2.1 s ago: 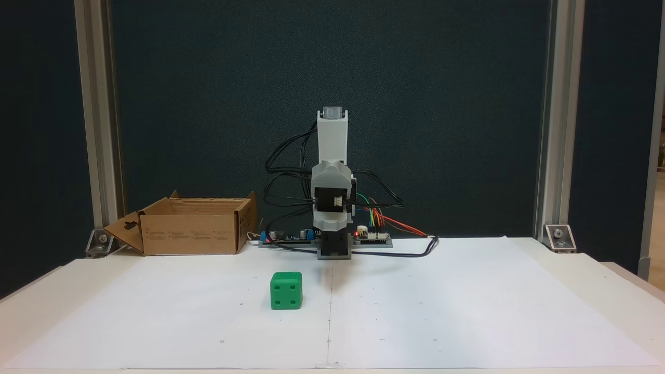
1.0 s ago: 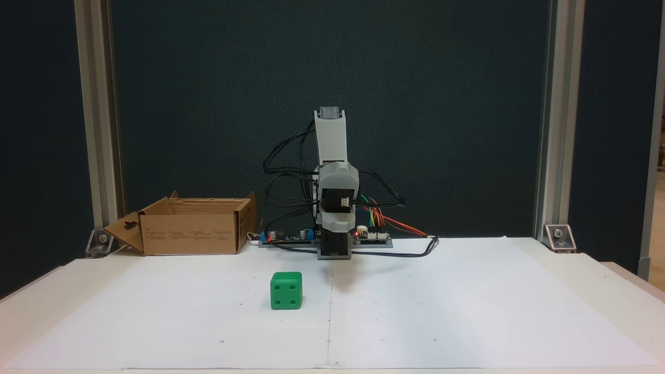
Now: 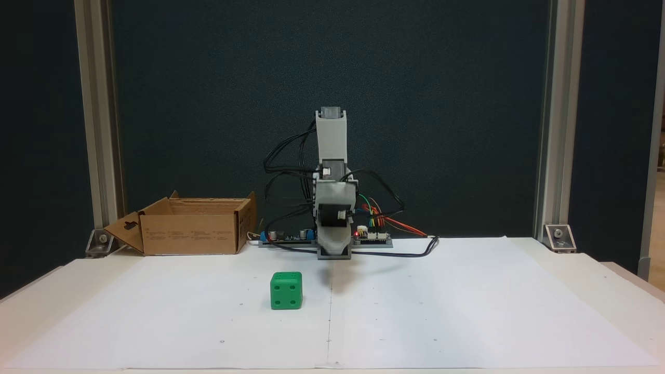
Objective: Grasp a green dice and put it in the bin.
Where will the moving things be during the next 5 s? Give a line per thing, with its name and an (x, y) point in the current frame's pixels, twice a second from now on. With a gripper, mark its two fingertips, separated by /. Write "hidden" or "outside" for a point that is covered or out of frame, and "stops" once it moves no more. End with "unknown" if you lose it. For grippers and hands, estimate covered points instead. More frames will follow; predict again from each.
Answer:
gripper: (340, 185)/(340, 228) (320, 193)/(324, 226) (320, 207)/(326, 215) (291, 210)/(305, 209) (296, 221)/(303, 216) (294, 232)/(301, 225) (293, 242)/(300, 233) (293, 255)/(300, 242) (288, 263)/(295, 251) (287, 277)/(295, 265) (285, 289)/(292, 273)

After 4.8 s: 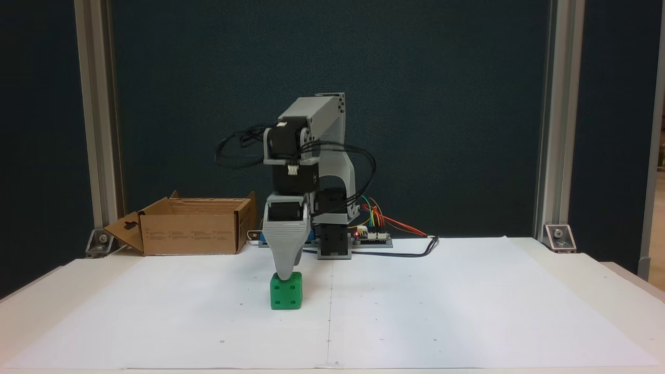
green dice: (287, 291) (287, 291) (287, 291) (287, 291) (287, 291) (287, 291) (287, 291) (287, 291) (287, 291) (281, 244) (251, 186)
gripper: (284, 288)/(293, 272) (283, 296)/(291, 279) (282, 307)/(290, 289) (280, 314)/(289, 295) (280, 317)/(288, 299) (280, 320)/(288, 302) (278, 320)/(286, 304) (276, 319)/(283, 305) (279, 318)/(284, 307) (272, 288)/(277, 281) (250, 175)/(263, 177)

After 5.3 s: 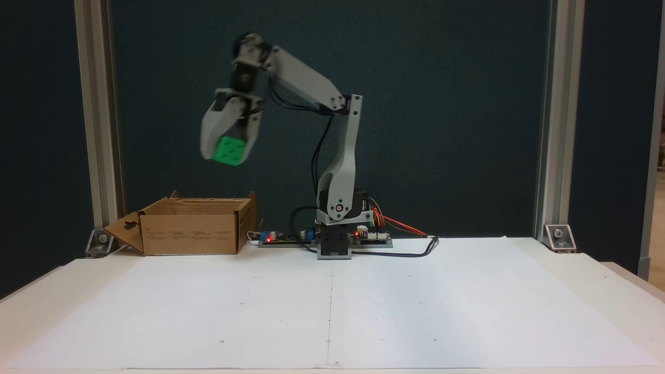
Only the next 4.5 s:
green dice: (230, 151) (205, 184) hidden hidden hidden hidden hidden hidden hidden hidden
gripper: (202, 158)/(220, 163) (182, 199)/(198, 202) (163, 208)/(196, 213) (141, 84)/(176, 121) (280, 165)/(293, 192) (295, 178)/(302, 216) (316, 169)/(317, 214) (320, 153)/(319, 198) stops

